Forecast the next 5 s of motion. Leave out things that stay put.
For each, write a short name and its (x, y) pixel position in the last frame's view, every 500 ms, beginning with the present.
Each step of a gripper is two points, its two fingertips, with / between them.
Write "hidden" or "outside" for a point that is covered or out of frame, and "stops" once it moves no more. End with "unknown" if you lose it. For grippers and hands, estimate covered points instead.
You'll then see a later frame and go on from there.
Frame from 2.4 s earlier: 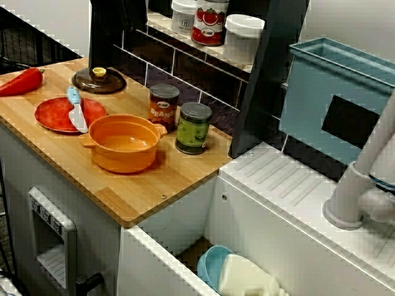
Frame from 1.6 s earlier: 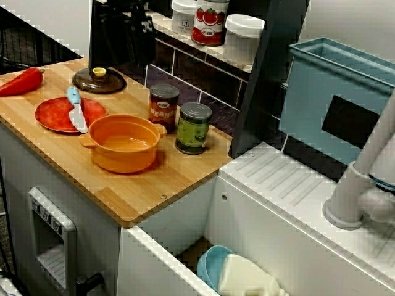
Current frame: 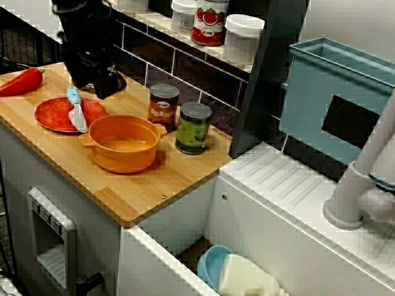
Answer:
orange pot: (123, 143) (123, 143) (123, 143) (123, 143) (123, 143) (123, 143) (120, 133) (113, 110) (105, 86) (102, 65) (116, 56)
black robot gripper: (80, 86)/(104, 97) (83, 95)/(108, 105) (86, 104)/(113, 113) (90, 113)/(116, 122) (91, 123)/(118, 132) (91, 128)/(116, 137) (91, 123)/(110, 130) (86, 101)/(101, 106) (81, 79)/(91, 83) (79, 60)/(86, 63) (89, 53)/(98, 55)

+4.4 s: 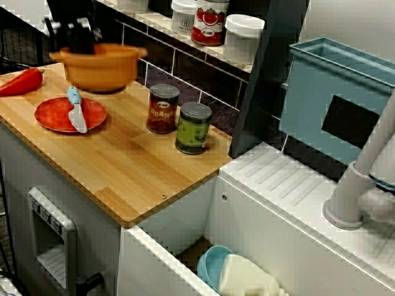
orange pot: (99, 67) (113, 58) (121, 54) (122, 57) (123, 60) (122, 60) (118, 54) (117, 60) (123, 69) (129, 72) (135, 75)
black robot gripper: (77, 62)/(84, 64) (87, 55)/(96, 56) (94, 52)/(104, 53) (95, 56)/(105, 57) (96, 60)/(107, 60) (95, 60)/(105, 61) (91, 57)/(101, 57) (89, 64)/(99, 64) (94, 73)/(105, 72) (99, 77)/(111, 76) (104, 81)/(116, 80)

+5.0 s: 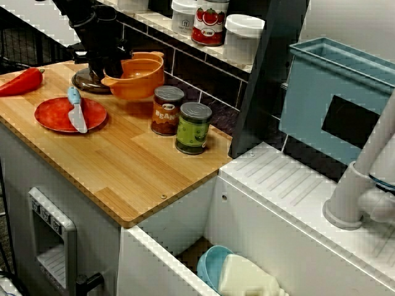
orange pot: (135, 75) (131, 89) (130, 97) stops
black robot gripper: (104, 81)/(116, 80) (98, 86)/(119, 84) (92, 86)/(119, 83) (88, 86)/(115, 82) (72, 75)/(98, 70) (73, 80)/(101, 75) (71, 84)/(101, 79) (65, 86)/(97, 82) (60, 88)/(93, 86) (58, 93)/(91, 92) (58, 96)/(90, 96)

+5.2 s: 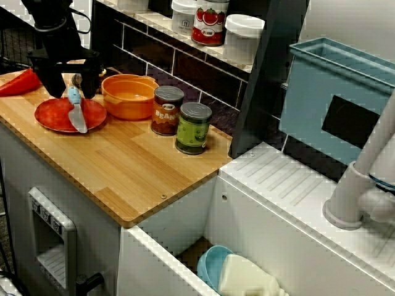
toy knife with blue handle: (77, 110) (77, 110) (77, 110) (77, 111) (78, 111) (78, 108) (76, 90) (85, 83) (104, 95) (110, 127) (115, 133)
black robot gripper: (57, 97)/(89, 98) (56, 101)/(88, 101) (59, 108)/(91, 109) (62, 117)/(93, 117) (66, 118)/(89, 119) (69, 116)/(87, 116) (67, 99)/(84, 99) (74, 91)/(91, 92) (91, 101)/(109, 104) (98, 133)/(114, 137) (103, 138)/(119, 142)

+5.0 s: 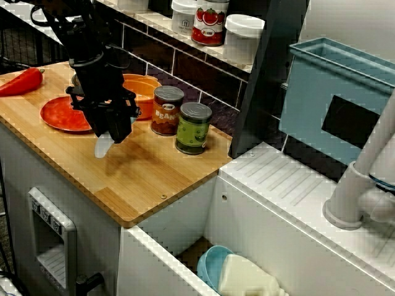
toy knife with blue handle: (115, 133) (115, 138) (109, 147) (106, 152) stops
black robot gripper: (103, 138)/(119, 142) (103, 143)/(119, 147) (94, 146)/(116, 150) (94, 136)/(122, 140) (103, 121)/(131, 125) (123, 110)/(150, 113) (134, 109)/(160, 113) (140, 108)/(167, 113) (144, 110)/(170, 116) (152, 114)/(177, 123) (152, 128)/(176, 139)

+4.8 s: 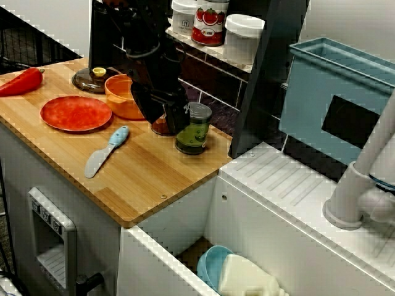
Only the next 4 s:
green can: (193, 128) (193, 128) (193, 128) (193, 128) (195, 128) (198, 128) (199, 127) (201, 126) (205, 125)
black robot gripper: (153, 123)/(177, 133) (151, 133)/(175, 145) (156, 129)/(182, 141) (163, 128)/(189, 140) (171, 128)/(197, 140) (174, 129)/(201, 141) (176, 131)/(202, 142) (177, 133)/(201, 143) (182, 136)/(195, 142)

